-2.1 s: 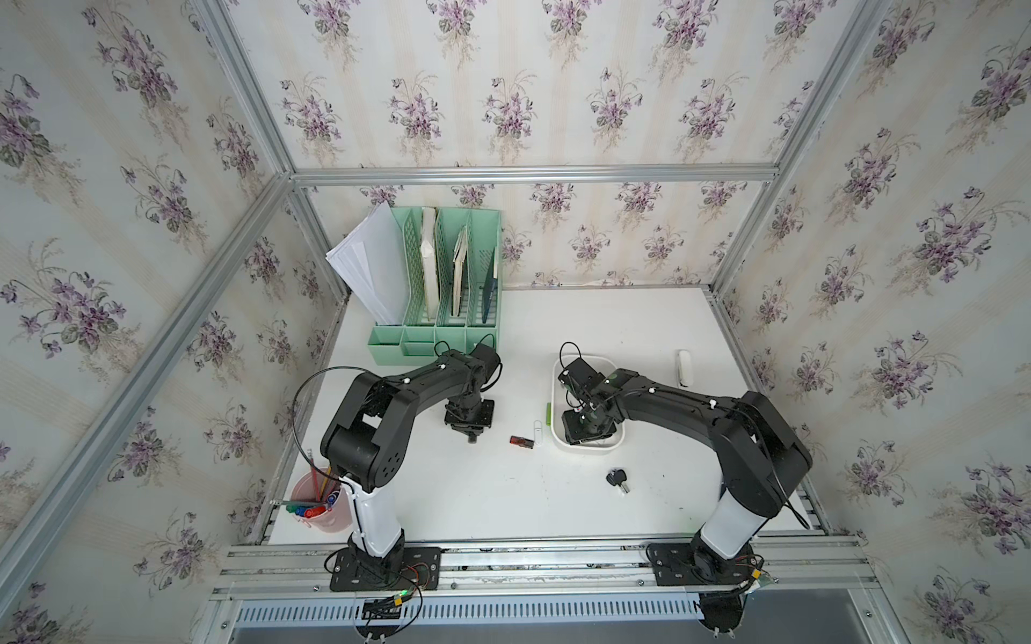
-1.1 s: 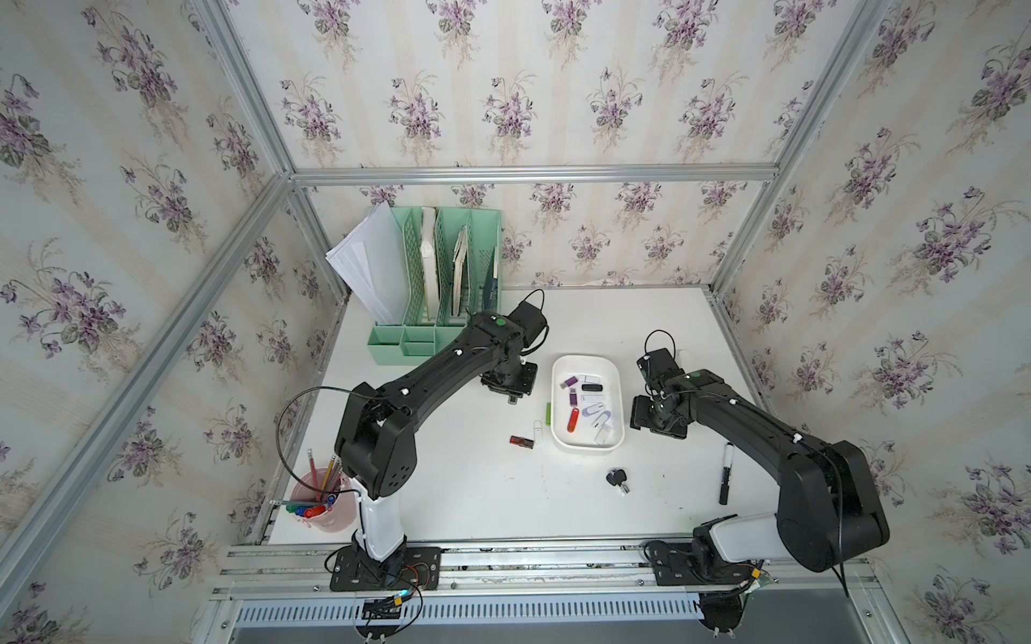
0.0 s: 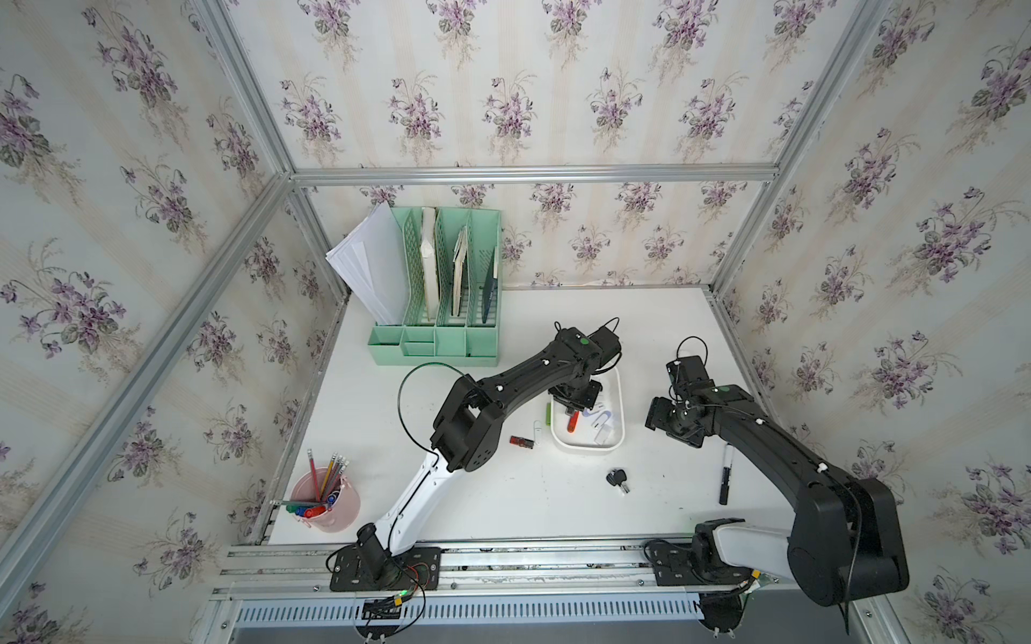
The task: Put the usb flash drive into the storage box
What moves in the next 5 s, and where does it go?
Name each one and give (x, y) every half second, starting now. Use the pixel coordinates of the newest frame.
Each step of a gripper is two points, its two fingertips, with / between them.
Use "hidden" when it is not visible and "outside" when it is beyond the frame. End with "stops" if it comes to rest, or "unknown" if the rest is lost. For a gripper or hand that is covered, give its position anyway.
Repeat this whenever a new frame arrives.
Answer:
red and dark swivel usb drive: (522, 441) (522, 441) (522, 441) (522, 441) (522, 441) hidden hidden (515, 440) (513, 438) (514, 430) (532, 402)
robot's left gripper: (568, 403)/(577, 406) (563, 409)/(571, 412) (560, 413)/(571, 418) (535, 386)/(560, 395) (488, 431)/(515, 439) (498, 441)/(522, 456) (503, 434)/(526, 452) (509, 429)/(528, 443) (511, 434)/(521, 441) (511, 438)/(517, 442) (529, 387)/(537, 391)

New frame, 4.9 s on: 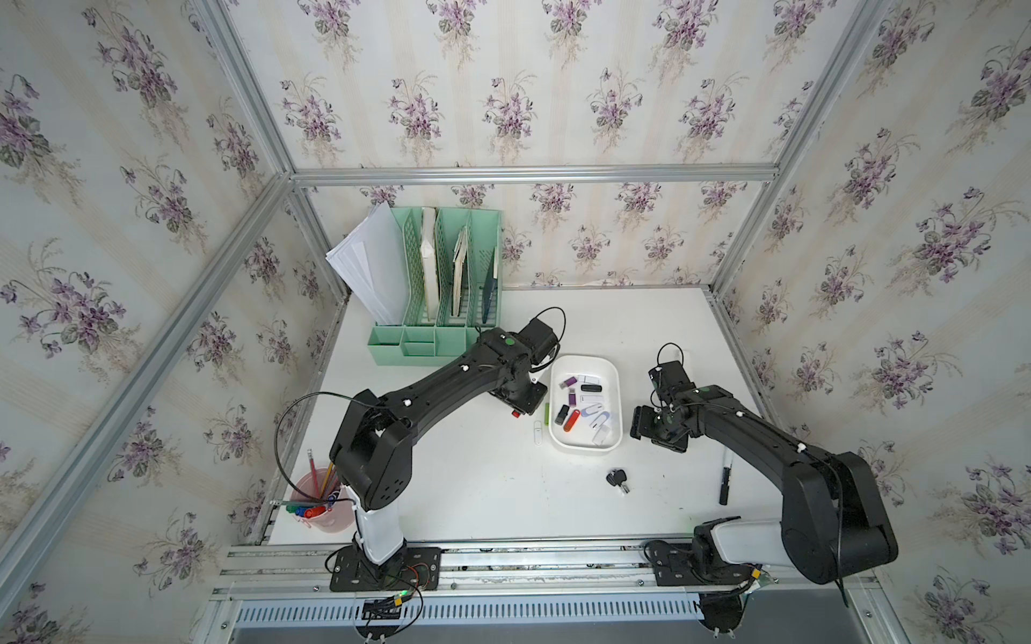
red and dark swivel usb drive: (520, 409) (565, 383) (569, 390) (567, 396) (561, 398) stops
robot's left gripper: (521, 402)/(529, 407) (566, 379)/(574, 384) (567, 387)/(575, 392) (565, 391)/(573, 396) (559, 392)/(567, 398) (556, 374)/(574, 384) (539, 353)/(558, 360) (543, 356)/(561, 362) (543, 359)/(561, 365) (541, 362)/(558, 368) (536, 371)/(553, 377)
robot's right gripper: (632, 433)/(660, 442) (637, 424)/(666, 434) (642, 418)/(671, 431) (642, 420)/(670, 432) (640, 422)/(668, 434) (638, 418)/(666, 429) (590, 414)/(621, 421) (558, 426)/(593, 431) (552, 449)/(590, 444) (561, 453)/(597, 438) (571, 450)/(608, 435)

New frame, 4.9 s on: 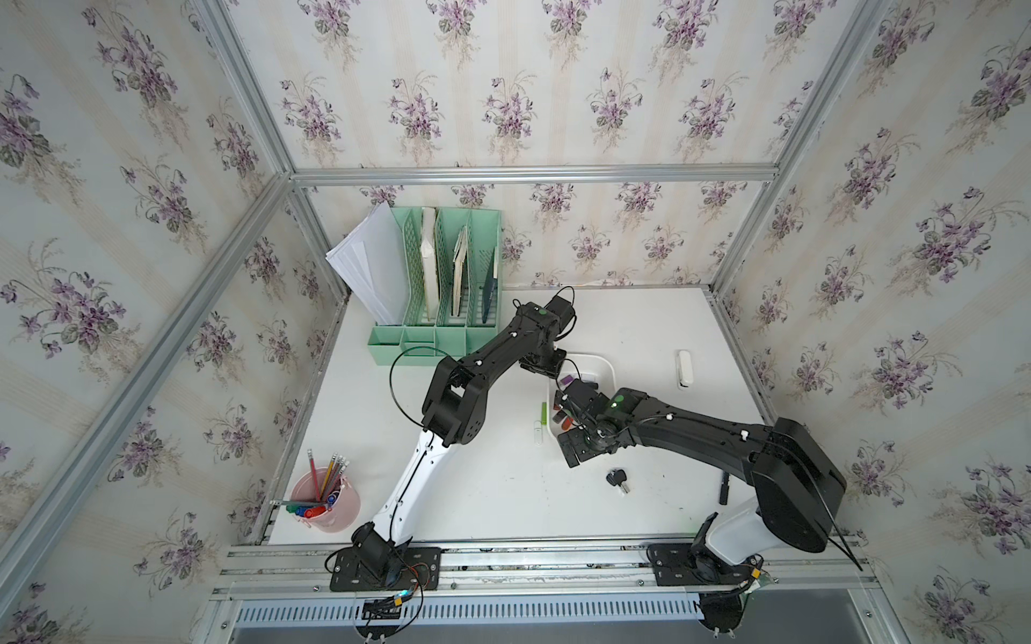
white storage box: (583, 399) (583, 393) (582, 391) (580, 390) (581, 390) (591, 388) (597, 383) stops
black usb flash drive: (561, 414) (562, 407) (559, 406) (558, 407) (563, 407) (583, 407) (593, 404) (598, 402) hidden hidden hidden
red and dark swivel usb drive: (559, 399) (557, 393) (553, 391) (550, 394) (554, 396) (569, 402) (577, 402) (582, 401) hidden hidden hidden
robot's left gripper: (536, 370)/(554, 376) (535, 372)/(553, 378) (531, 375)/(549, 381) (528, 379)/(546, 386) (528, 379)/(548, 386) (528, 384)/(547, 391) (547, 386)/(570, 393) (485, 375)/(514, 378) (443, 409)/(477, 407) stops
robot's right gripper: (569, 453)/(606, 437) (579, 441)/(617, 428) (582, 435)/(621, 422) (595, 413)/(636, 409) (620, 405)/(660, 407) (631, 386)/(670, 388) (638, 354)/(677, 356) (560, 398)/(597, 391) (526, 446)/(557, 439) (527, 439)/(547, 435) (532, 434)/(546, 431)

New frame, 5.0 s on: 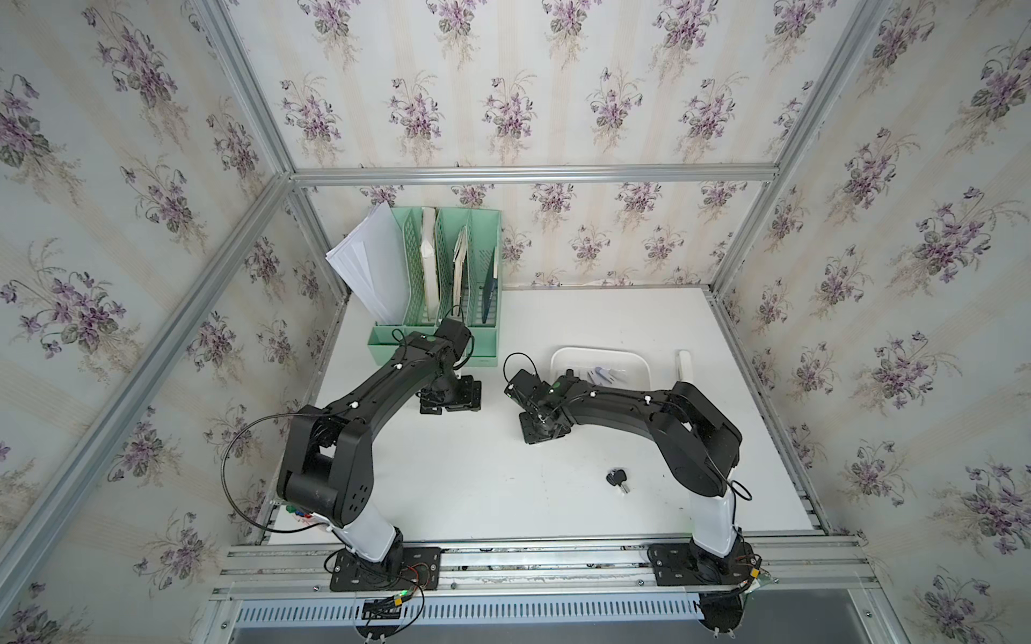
robot's left gripper: (442, 412)/(476, 409) (443, 414)/(477, 411) (443, 416)/(477, 413) (456, 407)/(488, 404) (467, 403)/(498, 401) (466, 405)/(498, 403) (465, 405)/(497, 403) (442, 424)/(476, 419) stops
robot's right gripper: (532, 434)/(546, 431) (536, 434)/(542, 432) (535, 404)/(542, 403) (611, 370)/(618, 371) (618, 376)/(625, 376) (618, 393)/(624, 393) (613, 382)/(630, 383) (546, 376)/(569, 370) (523, 414)/(548, 406) (540, 407)/(566, 399) (533, 413)/(557, 404)

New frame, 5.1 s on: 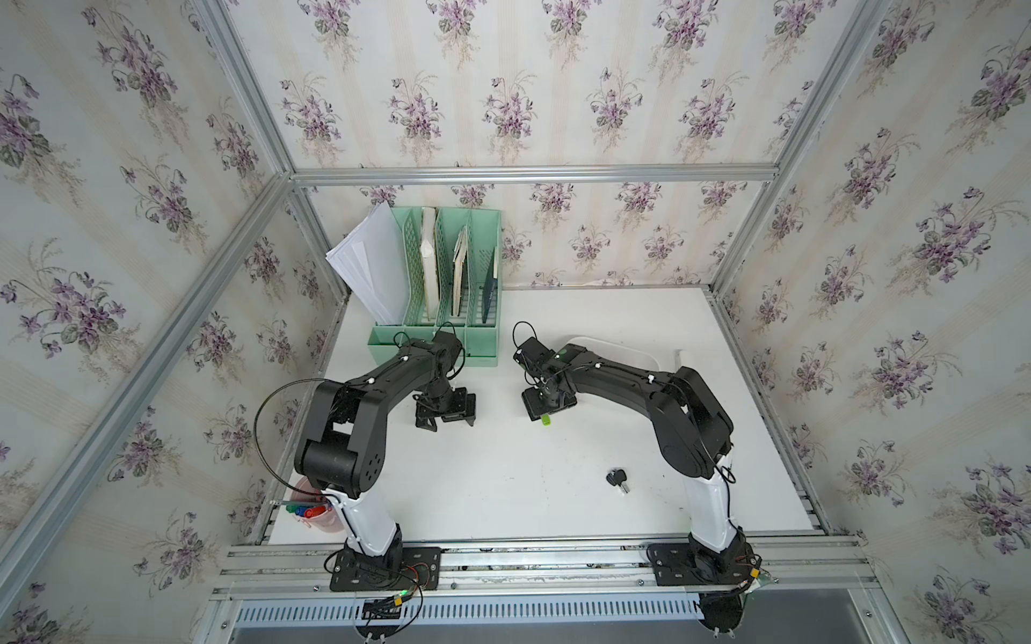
green usb flash drive: (543, 414) (543, 414) (541, 406) (545, 394) (570, 374) (589, 360) (588, 368) stops
robot's left gripper: (437, 430)/(472, 425) (437, 430)/(472, 425) (437, 430)/(472, 425) (437, 430)/(472, 425) (437, 425)/(472, 421) (437, 426)/(472, 422) (437, 426)/(472, 422) (437, 427)/(472, 423) (431, 421)/(470, 417) (389, 391)/(432, 388) (377, 395)/(418, 393)
robot's right gripper: (532, 414)/(556, 405) (533, 419)/(548, 413) (537, 417)/(543, 415) (539, 386)/(545, 384) (593, 359)/(600, 359) (581, 361)/(588, 361) (583, 368)/(589, 369) (584, 369)/(593, 370) (586, 349)/(609, 349) (627, 363)/(669, 368) (660, 384)/(702, 395)

